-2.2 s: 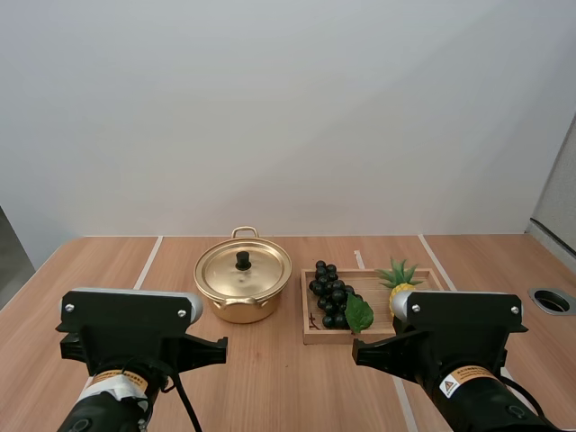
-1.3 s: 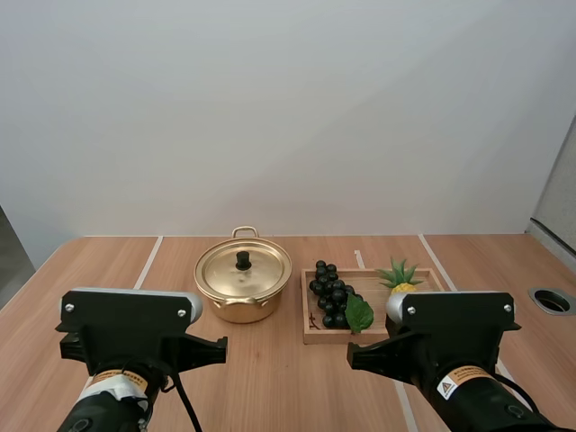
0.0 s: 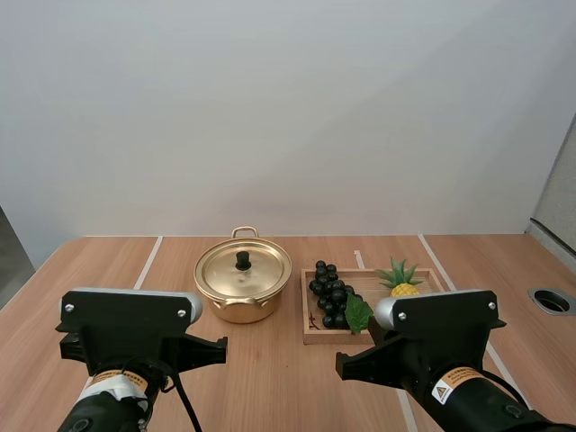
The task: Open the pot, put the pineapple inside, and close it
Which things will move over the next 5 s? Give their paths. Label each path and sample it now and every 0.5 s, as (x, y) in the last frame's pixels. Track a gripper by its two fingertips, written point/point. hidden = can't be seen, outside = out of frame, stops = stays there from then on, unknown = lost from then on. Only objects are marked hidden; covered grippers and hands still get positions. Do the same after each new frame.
robot's left gripper: (169, 309)/(169, 309) (175, 309)/(175, 309) (177, 306)/(177, 306) (169, 275)/(169, 275) (110, 186)/(110, 186) (67, 137)/(67, 137) outside outside outside (171, 18)/(171, 18) (215, 131)/(215, 131)
robot's right gripper: (376, 325)/(376, 325) (380, 323)/(380, 323) (379, 323)/(379, 323) (378, 322)/(378, 322) (451, 204)/(451, 204) outside outside outside outside (443, 45)/(443, 45) (456, 78)/(456, 78)

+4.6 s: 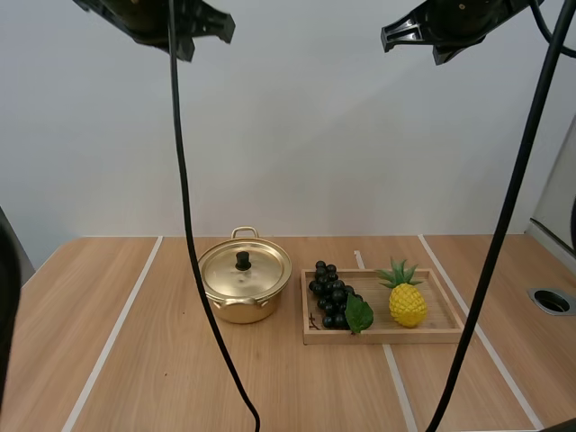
gold pot lid with black knob: (243, 268) (243, 268) (243, 268) (243, 268) (243, 268) (245, 268) (248, 268) (251, 269) (252, 268) (238, 225) (222, 176)
robot's left gripper: (186, 50)/(186, 50) (218, 146)/(218, 146) (220, 202)/(227, 203) (226, 234)/(251, 239) (229, 254)/(257, 260) (244, 253)/(274, 261) (232, 247)/(260, 259) (234, 257)/(260, 268) (247, 261)/(258, 265) (242, 231)/(253, 236) (217, 161)/(229, 171)
robot's right gripper: (444, 52)/(444, 52) (450, 111)/(450, 111) (442, 202)/(442, 202) (443, 222)/(443, 222) (443, 222)/(443, 222) (443, 221)/(443, 221) (440, 220)/(440, 220) (440, 220)/(440, 220) (436, 218)/(436, 218) (442, 234)/(442, 234) (423, 250)/(429, 249)

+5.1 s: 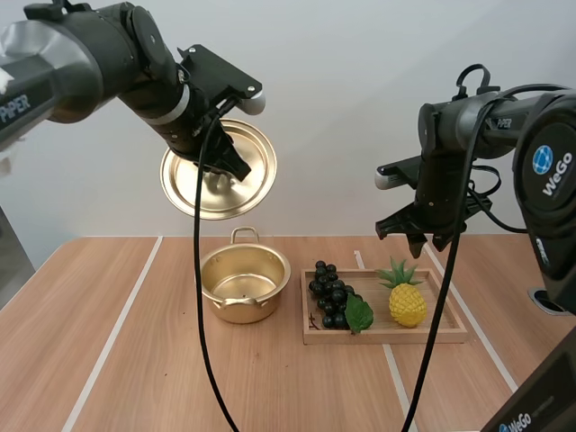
gold pot lid with black knob: (219, 169) (212, 167) (212, 167) (212, 172) (212, 175) (212, 175) (211, 157) (199, 45) hidden hidden hidden
yellow toy pineapple: (405, 295) (405, 295) (405, 295) (408, 295) (410, 295) (410, 295) (410, 295) (410, 291) (405, 206) (358, 128) (265, 155)
robot's left gripper: (215, 156)/(227, 166) (209, 154)/(222, 164) (209, 154)/(221, 164) (209, 161)/(221, 172) (209, 161)/(221, 172) (209, 161)/(221, 172) (209, 161)/(221, 172) (187, 3)/(207, 15) outside outside outside
robot's right gripper: (413, 253)/(440, 246) (391, 259)/(432, 252) (385, 299)/(425, 293) (391, 302)/(431, 298) (391, 304)/(432, 300) (390, 308)/(431, 305) (393, 308)/(429, 306) (393, 307)/(429, 305) (391, 220)/(428, 218) (342, 134)/(376, 138) (253, 178)/(285, 173)

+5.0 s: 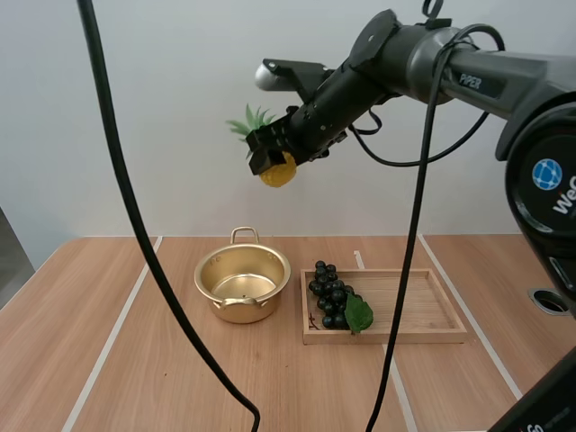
yellow toy pineapple: (265, 150) (256, 219) (244, 260) (244, 276) (244, 279) stops
robot's right gripper: (256, 171)/(288, 167) (251, 236)/(279, 228) (239, 279)/(266, 268) (244, 297)/(268, 282) (244, 301)/(269, 287) (246, 302)/(272, 285) (250, 286)/(276, 267) (246, 229)/(275, 210) (291, 161)/(328, 141) (400, 88)/(439, 80) (434, 135)/(434, 135)

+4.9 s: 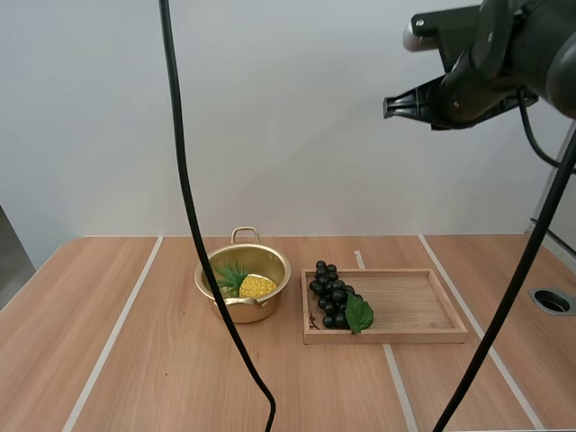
gold pot lid with black knob: hidden (232, 66) (236, 141) (240, 215) (241, 241) (241, 255) (241, 260) (241, 263) stops
robot's left gripper: outside (222, 54)/(239, 60) (234, 155)/(248, 162) (233, 207)/(246, 214) (238, 237)/(250, 243) (239, 246)/(250, 252) (238, 255)/(250, 261) (238, 256)/(249, 261) (229, 258)/(258, 273) (227, 207)/(257, 225) (206, 39)/(219, 49)
robot's right gripper: (438, 122)/(439, 122) (420, 175)/(421, 175) (417, 203)/(417, 203) (416, 218)/(417, 218) stops

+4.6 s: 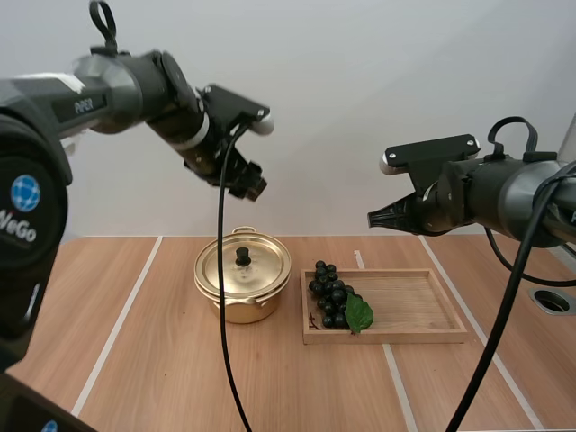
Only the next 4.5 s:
robot's left gripper: (225, 174)/(257, 193) (202, 18)/(205, 20) outside (93, 41)/(93, 42) (131, 181)/(131, 181) (164, 261)/(164, 261) (185, 311)/(185, 311) (189, 310)/(189, 310) (184, 308)/(184, 308) (183, 308)/(183, 308)
robot's right gripper: (417, 218)/(418, 218) (417, 212)/(417, 212) (446, 94)/(446, 94) (480, 47)/(481, 47) (468, 57)/(469, 57) (453, 176)/(453, 176) (431, 304)/(431, 304) (428, 322)/(428, 322) stops

